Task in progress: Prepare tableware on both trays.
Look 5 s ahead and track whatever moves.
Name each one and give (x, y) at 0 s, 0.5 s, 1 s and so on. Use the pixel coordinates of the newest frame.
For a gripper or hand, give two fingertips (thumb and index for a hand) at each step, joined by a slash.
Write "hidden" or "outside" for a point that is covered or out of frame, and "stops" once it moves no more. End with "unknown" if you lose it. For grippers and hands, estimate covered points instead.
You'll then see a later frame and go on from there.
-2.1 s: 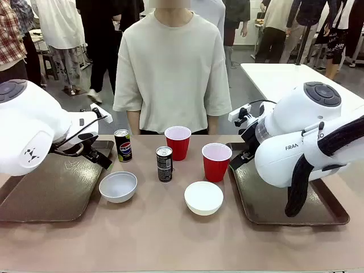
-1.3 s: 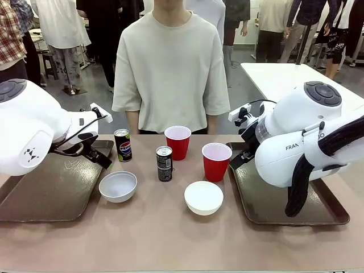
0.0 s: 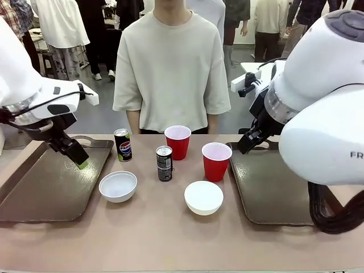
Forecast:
red plastic cup: (216, 162) (216, 162) (216, 162) (216, 162) (216, 162) (216, 162) (216, 162) (215, 155) (192, 90) (169, 34) (203, 79)
hand on the right: outside outside outside outside outside (205, 123)/(207, 133) (209, 124)/(224, 136) (206, 140)/(232, 154) (195, 90)/(191, 98) (186, 43)/(155, 45) (207, 80)/(201, 86)
robot's left gripper: (84, 166)/(62, 150) (84, 126)/(70, 129) (61, 102)/(59, 123) (54, 108)/(49, 130) (51, 110)/(44, 132) (52, 111)/(45, 132) (52, 111)/(45, 132) (79, 128)/(62, 140) (104, 175)/(80, 171) (109, 187)/(86, 181) (115, 186)/(92, 179)
robot's right gripper: (269, 134)/(244, 151) (286, 119)/(265, 113) (332, 110)/(321, 90) (340, 133)/(331, 114) (343, 146)/(333, 127) stops

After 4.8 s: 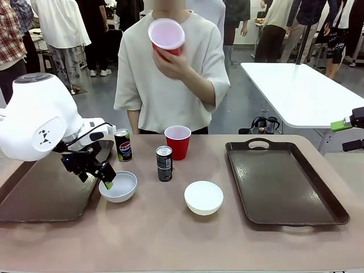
red plastic cup: (167, 39) (258, 139) (272, 149) (283, 156) stops
black Pepsi can: (123, 145) (123, 145) (123, 145) (123, 145) (123, 145) (123, 145) (126, 130) (135, 93) (144, 56) (154, 36) (128, 83)
pale grey bowl: (118, 187) (118, 187) (120, 189) (121, 189) (122, 181) (119, 167) (104, 157) (79, 164) (54, 170) (50, 171) (53, 168)
hand on the left: outside outside outside outside outside outside (124, 105)/(126, 113) (130, 81)/(141, 83) (136, 57)/(157, 53) (143, 38)/(168, 30) (126, 80)/(140, 75)
hand on the right: (184, 46)/(156, 47) (241, 131)/(270, 143) (247, 128)/(262, 131) (252, 125)/(256, 121) outside outside outside outside outside outside outside
robot's left gripper: (110, 187)/(87, 181) (113, 183)/(101, 179) (113, 193)/(102, 189) (112, 187)/(111, 186) (110, 186)/(109, 186) (105, 160)/(104, 160) (100, 155)/(99, 155) (49, 169)/(47, 168) (36, 169)/(35, 169) (38, 168)/(36, 168) (43, 166)/(42, 165)

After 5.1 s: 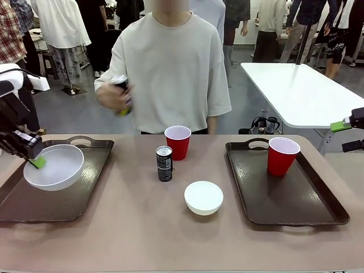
black Pepsi can: (121, 96) (59, 159) stops
black soda can: (164, 164) (164, 164) (164, 164) (164, 164) (164, 164) (164, 164) (164, 164) (164, 164) (164, 164) (164, 164) (162, 138)
pale grey bowl: (54, 167) (26, 173) (43, 168) (61, 180) (69, 183) (69, 187) stops
hand on the left: (122, 91)/(133, 87) (50, 143)/(65, 159) (57, 125)/(53, 125) (104, 140)/(99, 144) outside outside outside outside outside outside outside
hand on the right: outside outside outside outside outside outside outside (198, 114)/(200, 123) (165, 130)/(169, 143) (160, 146)/(156, 162) (166, 127)/(157, 144)
robot's left gripper: (41, 165)/(40, 164) (11, 169)/(10, 169) (29, 166)/(28, 166) (50, 182)/(48, 182) (56, 186)/(55, 186) (60, 187)/(48, 186) (63, 172)/(40, 170) (82, 155)/(70, 158) (78, 113)/(76, 139) (68, 110)/(63, 139) (69, 113)/(64, 142)

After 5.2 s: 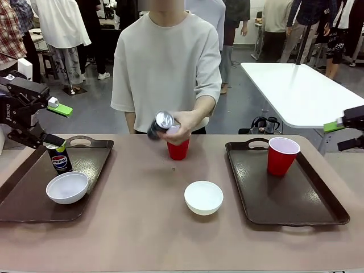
black soda can: (160, 126) (158, 74) (158, 44) (179, 94) (237, 153) (253, 160) (255, 161) (255, 161) (255, 161) hidden hidden
hand on the right: (169, 115)/(158, 134) (168, 71)/(149, 78) (169, 42)/(148, 45) (180, 86)/(175, 94) (230, 148)/(247, 146) (243, 147)/(257, 143) (240, 134)/(246, 132) outside outside outside outside
robot's right gripper: (338, 147)/(325, 129) (303, 151)/(282, 142) (300, 151)/(278, 143) (294, 151)/(270, 147) (320, 157)/(296, 155) outside/(351, 163) outside/(348, 165) (290, 169)/(257, 170) (253, 176)/(220, 172) (248, 193)/(215, 191) (234, 206)/(203, 207)

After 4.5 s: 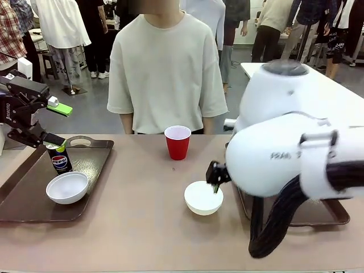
red plastic cup: (178, 143) (178, 143) (176, 142) (163, 140) (129, 141) (88, 147) stops
white bowl: (204, 198) (204, 198) (203, 198) (202, 198) (200, 197) (207, 186) (233, 172) (261, 174) (281, 177) (275, 183) (271, 187)
hand on the left: outside outside (164, 132)/(163, 153) (162, 129)/(155, 147) (138, 134)/(119, 144) (103, 144)/(74, 142) (102, 145)/(76, 139) outside outside outside outside
robot's right gripper: (248, 193)/(215, 191) (234, 206)/(203, 207) (229, 200)/(206, 200) (223, 203)/(210, 203) (215, 201)/(213, 201) (218, 185)/(217, 185) (258, 172)/(257, 172) (299, 175)/(297, 175) (299, 176)/(297, 176) (291, 183)/(289, 183) (284, 188)/(283, 188)

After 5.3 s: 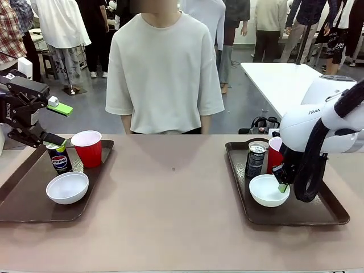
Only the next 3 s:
robot's right gripper: (284, 190)/(280, 190) (293, 179)/(277, 181) (307, 166)/(284, 164) (298, 163)/(287, 140) (287, 148)/(281, 119) (277, 154)/(270, 126) (279, 154)/(272, 126)

